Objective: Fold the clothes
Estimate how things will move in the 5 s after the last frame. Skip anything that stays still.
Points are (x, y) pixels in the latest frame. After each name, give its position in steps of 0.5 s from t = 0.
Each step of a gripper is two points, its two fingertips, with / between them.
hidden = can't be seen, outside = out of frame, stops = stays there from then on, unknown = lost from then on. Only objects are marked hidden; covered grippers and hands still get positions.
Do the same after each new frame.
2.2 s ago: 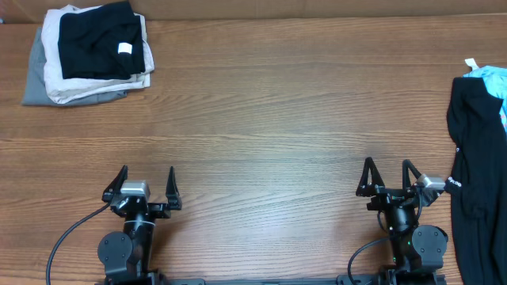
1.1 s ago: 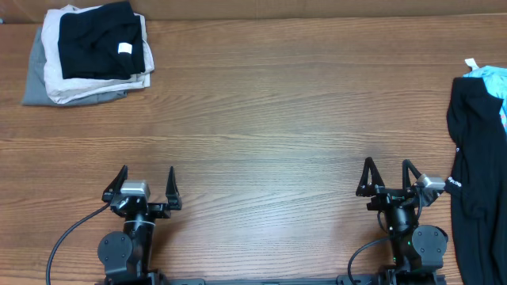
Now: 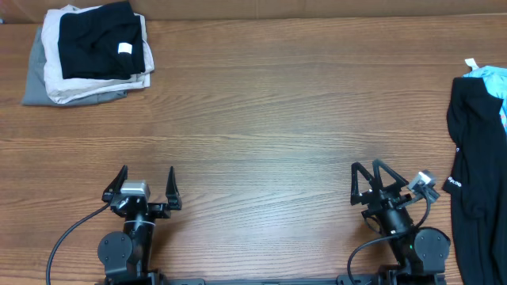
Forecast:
black t-shirt with white logo: (483, 178) (483, 178) (483, 178) (483, 178) (483, 178) (483, 178) (483, 178) (483, 178) (483, 178) (474, 173) (426, 150)
robot's right gripper: (354, 165)/(374, 162) (384, 146)/(418, 146) (451, 96)/(498, 121) (474, 123)/outside (459, 154)/(491, 177) (462, 160)/(492, 182) (461, 171)/(489, 191) (458, 180)/(483, 198) (468, 185)/(476, 190) (473, 188)/(473, 188) (470, 107)/(470, 107)

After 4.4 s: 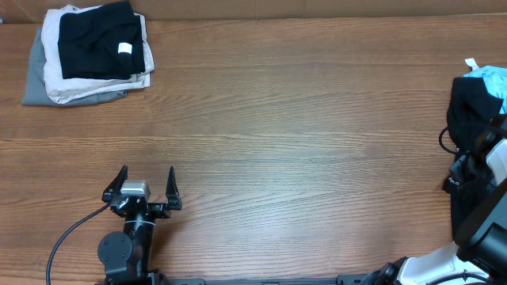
black t-shirt with white logo: (483, 178) (436, 154) (388, 131) (291, 109) (257, 105) stops
robot's right gripper: (471, 189)/(471, 189) (483, 129)/(483, 129) (344, 38)/(344, 38) (207, 81)/(221, 79) (325, 90)/(365, 101) (392, 129)/(428, 151) (410, 175)/(411, 175) (409, 200)/(409, 200) (441, 220)/(441, 220) (492, 246)/(492, 246) (458, 115)/(471, 147)

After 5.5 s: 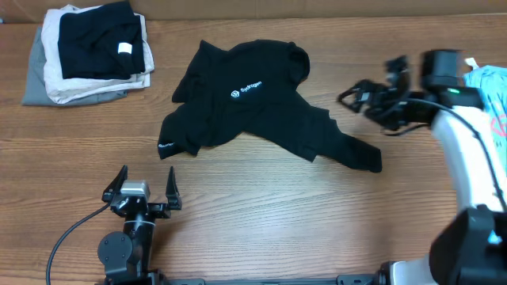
black t-shirt with white logo: (257, 105) (257, 105) (257, 105) (257, 105) (257, 105) (258, 104) (268, 103) (274, 102) stops
robot's left gripper: (127, 168)/(170, 168) (121, 170)/(165, 167) (128, 154)/(178, 164) (142, 152)/(186, 164) (146, 151)/(189, 164) (157, 153)/(197, 169) (160, 117)/(196, 134) (193, 115)/(209, 115) (209, 140)/(235, 140) (177, 155)/(206, 150) (187, 152)/(213, 148)
robot's right gripper: (335, 103)/(360, 116) (300, 126)/(330, 136) (299, 120)/(329, 130) (295, 141)/(318, 150) (294, 145)/(310, 152) (307, 140)/(307, 140) (350, 86)/(350, 86) (384, 83)/(384, 83) stops

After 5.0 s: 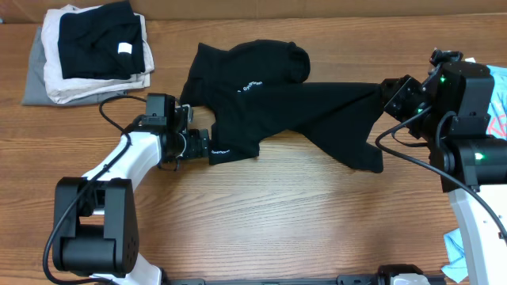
black t-shirt with white logo: (276, 102) (276, 102) (276, 102) (276, 101) (277, 101) (307, 99) (250, 123) (275, 142) (284, 119) (284, 118) (294, 134)
robot's left gripper: (185, 152)/(212, 147) (196, 156)/(220, 156) (205, 154)/(205, 154) (209, 156)/(209, 156) (205, 128)/(205, 128) (167, 38)/(167, 38) (72, 22)/(72, 22) (70, 12)/(71, 12) (79, 23)/(80, 23) (58, 23)/(58, 23) outside
robot's right gripper: (384, 86)/(384, 86) (384, 86)/(384, 86) (384, 86)/(384, 86) (384, 86)/(384, 86) (386, 84)/(386, 84) (425, 62)/(425, 62) outside outside outside outside (454, 4)/(454, 4)

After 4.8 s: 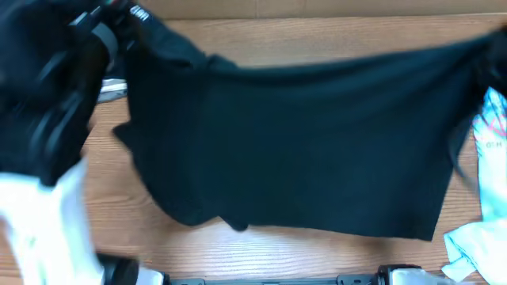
black t-shirt with white logo: (297, 139) (287, 124) (277, 109) stops
robot's left gripper: outside outside (158, 42)/(197, 40) (185, 81)/(226, 79) (232, 129)/(270, 138) (239, 170)/(275, 185) (229, 186)/(262, 198) (244, 189)/(245, 189) (236, 194)/(236, 194) (236, 187)/(236, 187) (235, 186)/(235, 186)
robot's right gripper: (495, 28)/(495, 28) outside/(419, 9) (398, 28)/(434, 50) (401, 57)/(440, 78) (439, 78)/(474, 104) (451, 79)/(484, 108) (449, 77)/(482, 106) (435, 93)/(466, 120) (409, 124)/(429, 141) (374, 157)/(392, 171) (382, 154)/(382, 154)

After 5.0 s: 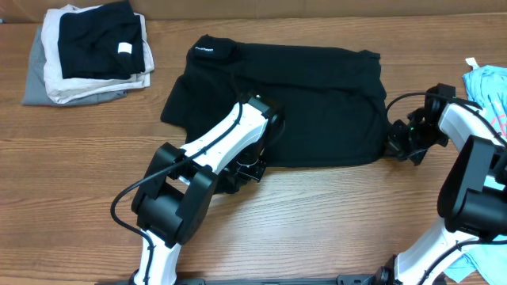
black t-shirt with white logo: (276, 110) (285, 97) (337, 144) (323, 82) (310, 47) (301, 84) (313, 104) (317, 115) (325, 121) stops
robot's left gripper: (235, 186)/(235, 186) (230, 138)/(231, 138) (193, 106)/(194, 106) (197, 9)/(198, 9) outside (216, 104)/(217, 104) (263, 148)/(264, 148) (268, 186)/(269, 186) (255, 172)/(270, 180) (235, 145)/(244, 147) (232, 160)/(236, 161)
robot's right gripper: (382, 154)/(382, 154) (409, 120)/(409, 120) outside outside (476, 0)/(476, 0) (417, 101)/(418, 101) (457, 122)/(457, 123) (467, 128)/(467, 128) (467, 130)/(468, 131) stops

